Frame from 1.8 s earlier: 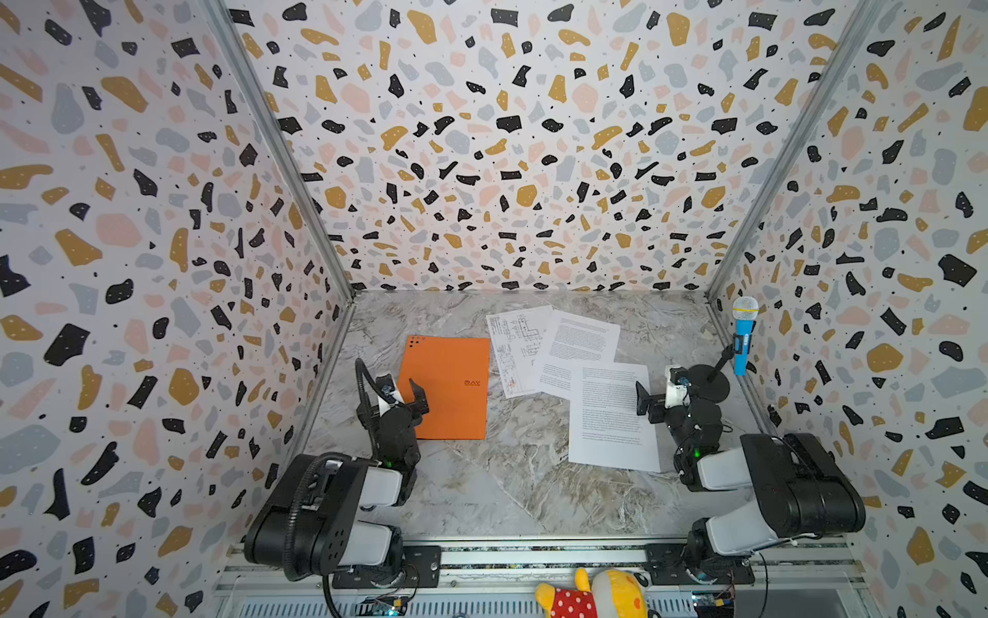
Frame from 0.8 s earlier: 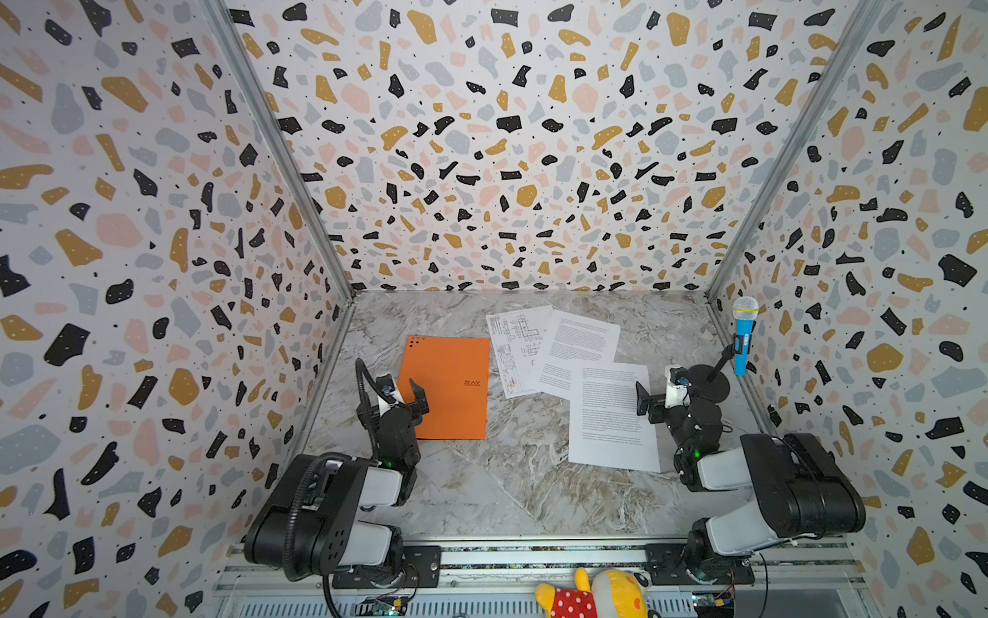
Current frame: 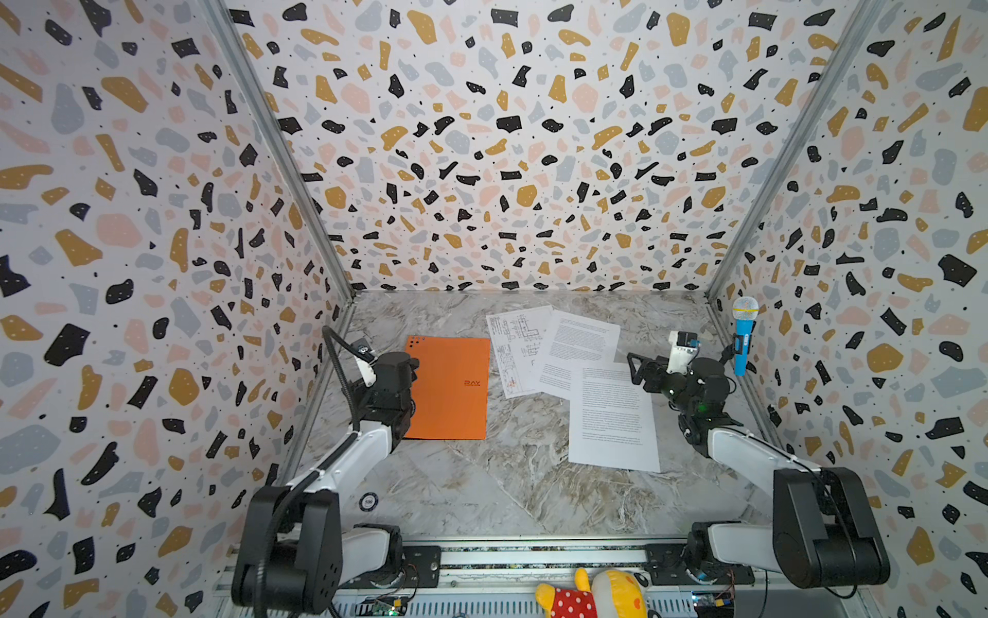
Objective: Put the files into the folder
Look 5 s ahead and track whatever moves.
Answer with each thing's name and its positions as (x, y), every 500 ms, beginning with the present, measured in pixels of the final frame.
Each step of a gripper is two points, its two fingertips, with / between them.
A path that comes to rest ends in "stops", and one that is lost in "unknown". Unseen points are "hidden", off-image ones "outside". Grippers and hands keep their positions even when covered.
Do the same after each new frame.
robot's left gripper: (352, 378)/(389, 357) (359, 398)/(395, 379) (376, 402)/(410, 383) (388, 412)/(421, 394) (407, 412)/(439, 397) (408, 413)/(441, 397) (411, 416)/(443, 401) stops
robot's right gripper: (628, 355)/(654, 357) (543, 377)/(561, 378) (525, 396)/(542, 397) (518, 406)/(535, 407) (511, 404)/(527, 406) (496, 400)/(512, 402) (491, 399)/(507, 401) (489, 401)/(504, 403) (488, 394)/(502, 396) (493, 400)/(503, 404) (498, 408)/(505, 412)

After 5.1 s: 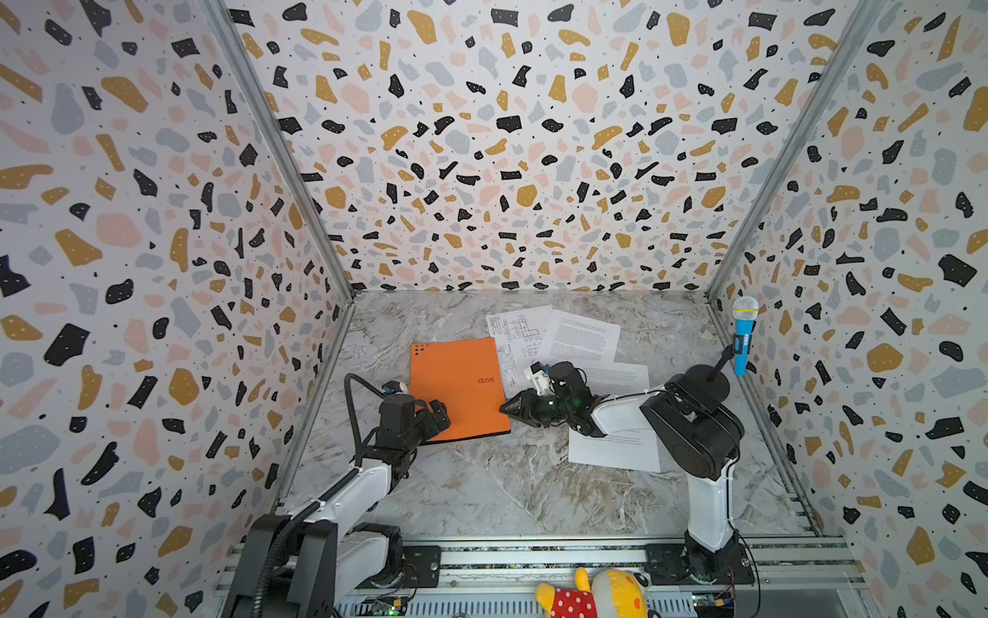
orange folder with black interior: (460, 388) (464, 391) (469, 394) (475, 392) (477, 390) (481, 388) (491, 384) (497, 381) (497, 380) (481, 384) (467, 390)
white sheet with text paragraphs: (573, 357) (573, 357) (573, 357) (573, 357) (573, 357) (575, 357) (582, 356) (589, 355) stops
robot's left gripper: (413, 421)/(444, 404) (415, 422)/(446, 405) (419, 422)/(448, 405) (440, 420)/(467, 407) (442, 414)/(470, 403) (416, 414)/(448, 400) (444, 406)/(472, 395) (459, 401)/(485, 390) (463, 399)/(487, 389) (430, 390)/(457, 377) (400, 405)/(427, 384)
robot's right gripper: (499, 409)/(506, 414) (504, 416)/(510, 422) (510, 420)/(514, 426) (514, 413)/(517, 417) (513, 412)/(516, 415) (515, 413)/(515, 413) (520, 399)/(521, 400) (524, 398)/(524, 398) (518, 393)/(518, 393) (498, 385)/(501, 385) (494, 387)/(494, 387)

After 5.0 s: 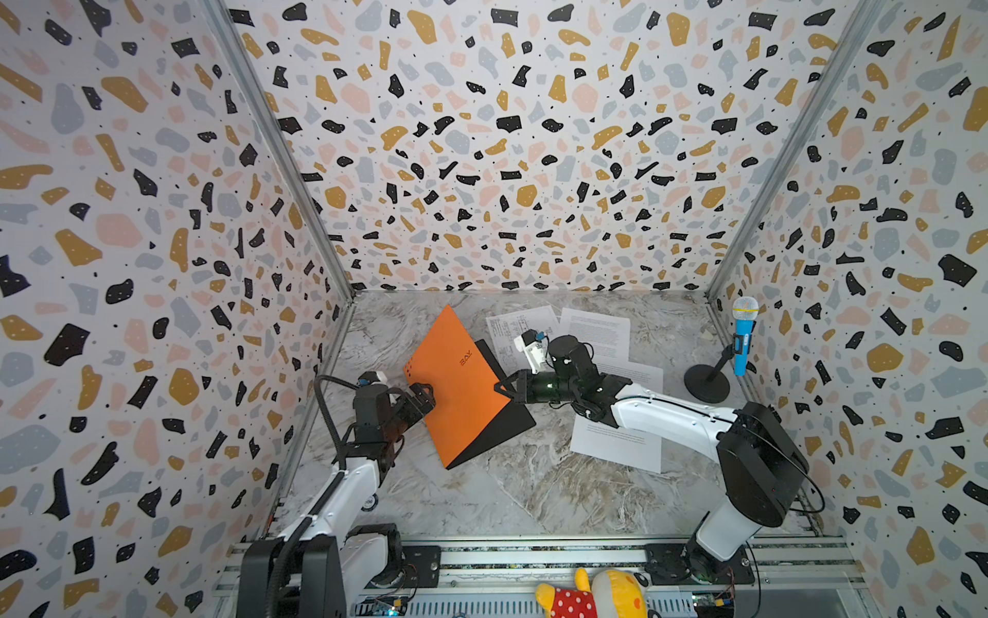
orange folder with black interior: (466, 391) (468, 391) (470, 391) (472, 391) (488, 387) (501, 385) (503, 388) (503, 389) (496, 389) (487, 387) (476, 391)
robot's left gripper: (403, 406)/(429, 385) (417, 404)/(441, 386) (414, 423)/(438, 402) (427, 414)/(449, 395) (443, 395)/(465, 379) (467, 385)/(486, 369) (473, 376)/(490, 362) (466, 375)/(485, 360) (419, 365)/(443, 347) (378, 352)/(410, 331) (371, 345)/(405, 323)
robot's right gripper: (494, 387)/(494, 387) (493, 389)/(493, 389) (493, 389)/(494, 389) (493, 390)/(494, 390) (497, 390)/(497, 390) (508, 385)/(509, 385) (501, 385)/(505, 385) (475, 380)/(486, 379) (450, 374)/(464, 371) (426, 367)/(443, 363) (422, 366)/(444, 361)

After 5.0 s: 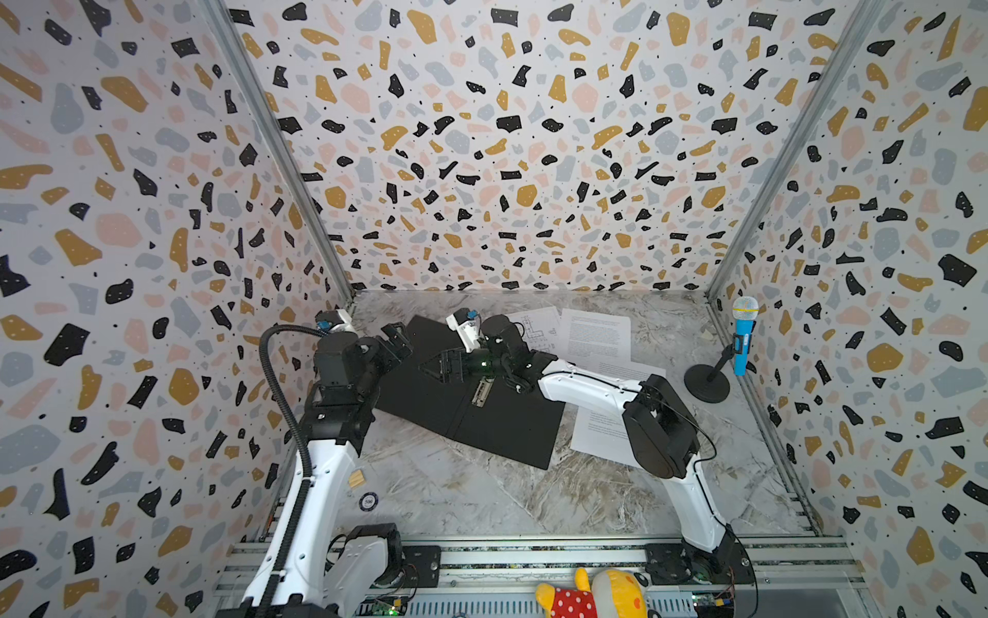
robot's left gripper: (370, 345)/(404, 323) (434, 367)/(462, 355) (467, 381)/(488, 379) (469, 386)/(485, 385) (475, 385)/(487, 384) (479, 388)/(485, 387) (477, 393)/(482, 392) (485, 400)/(491, 397) (481, 382)/(497, 376) (479, 384)/(486, 382) (483, 388)/(487, 387)
robot's right gripper: (421, 366)/(443, 361) (498, 376)/(513, 377) (562, 382)/(580, 385) (562, 396)/(579, 399) (554, 396)/(569, 400) (551, 395)/(563, 400) (550, 382)/(561, 387) (551, 359)/(561, 364) (547, 364)/(562, 370) (532, 374)/(541, 376) (508, 402)/(514, 404)

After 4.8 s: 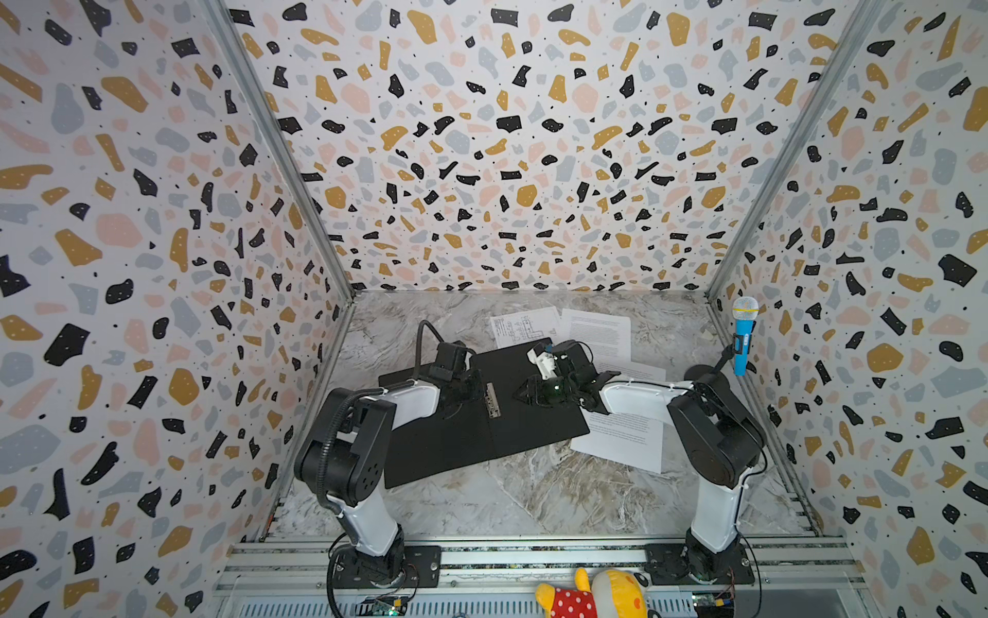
robot's right gripper: (511, 395)/(519, 396) (501, 406)/(507, 407) (495, 413)/(501, 414) (488, 411)/(493, 412) (489, 413)/(491, 414) (491, 413)/(491, 413) (493, 412)/(493, 412) (496, 410)/(496, 410) (499, 409)/(499, 409) (500, 406)/(500, 406) (496, 400)/(508, 403)

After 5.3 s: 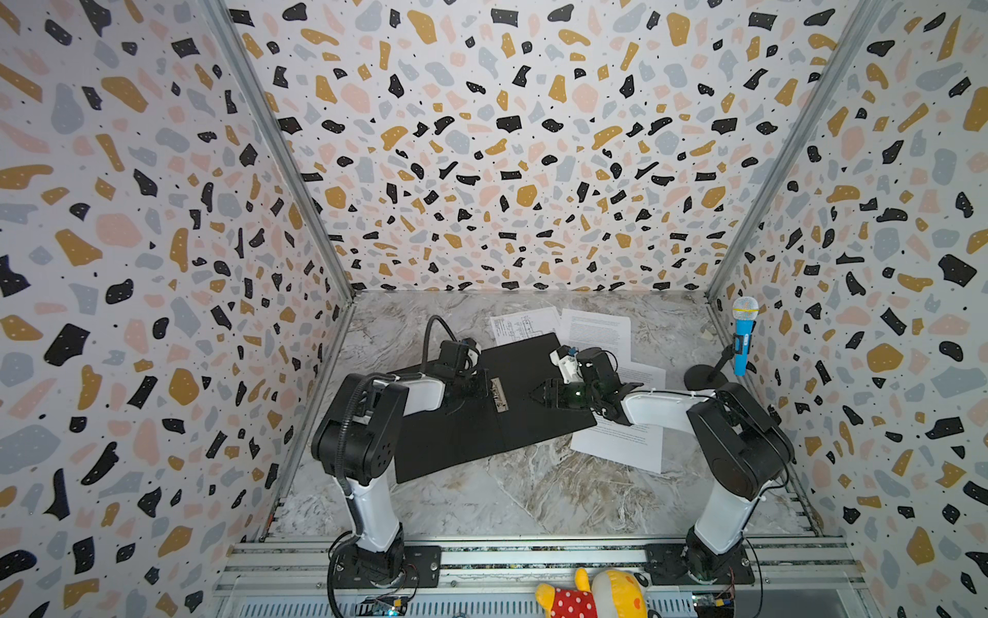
robot's left gripper: (491, 383)/(492, 383) (490, 369)/(507, 364) (490, 402)/(513, 388) (508, 398)/(528, 382) (503, 371)/(521, 353) (498, 358)/(517, 342) (495, 347)/(516, 334) (496, 354)/(520, 343) (551, 365)/(578, 360) (579, 381)/(606, 381) (572, 384)/(601, 385)
robot's right gripper: (526, 396)/(539, 398) (538, 406)/(553, 408) (545, 403)/(562, 407) (578, 391)/(596, 397) (578, 402)/(597, 408) (577, 404)/(594, 409) (573, 403)/(589, 408) (561, 411)/(576, 415) (611, 392)/(638, 400) (641, 410)/(671, 426) (635, 408)/(662, 422)

